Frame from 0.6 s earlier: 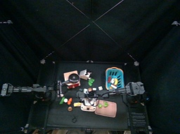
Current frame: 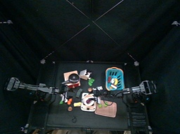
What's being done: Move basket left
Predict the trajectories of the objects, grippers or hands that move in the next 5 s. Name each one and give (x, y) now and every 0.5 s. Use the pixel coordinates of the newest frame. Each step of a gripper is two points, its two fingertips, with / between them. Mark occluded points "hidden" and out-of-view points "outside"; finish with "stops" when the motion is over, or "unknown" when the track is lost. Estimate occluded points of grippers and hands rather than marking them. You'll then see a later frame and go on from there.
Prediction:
teal basket with orange rim: (115, 80) (115, 80) (115, 80) (115, 80) (115, 80) (115, 80) (115, 80) (115, 80) (115, 80) (115, 78) (112, 74)
robot's left gripper: (75, 92)/(74, 98) (83, 93)/(83, 100) (89, 92)/(89, 98) (95, 87)/(96, 92) (94, 87)/(95, 92) (90, 90)/(90, 96) (84, 85)/(85, 90) (79, 83)/(79, 88) (76, 82)/(76, 88) stops
robot's right gripper: (89, 99)/(89, 93) (98, 98)/(97, 91) (101, 94)/(101, 88) (104, 83)/(106, 79) (104, 78)/(106, 75) (107, 77)/(110, 75) (106, 77)/(110, 75) (104, 76)/(109, 74) (103, 76)/(108, 74) (104, 75)/(106, 74) (99, 74)/(102, 73)

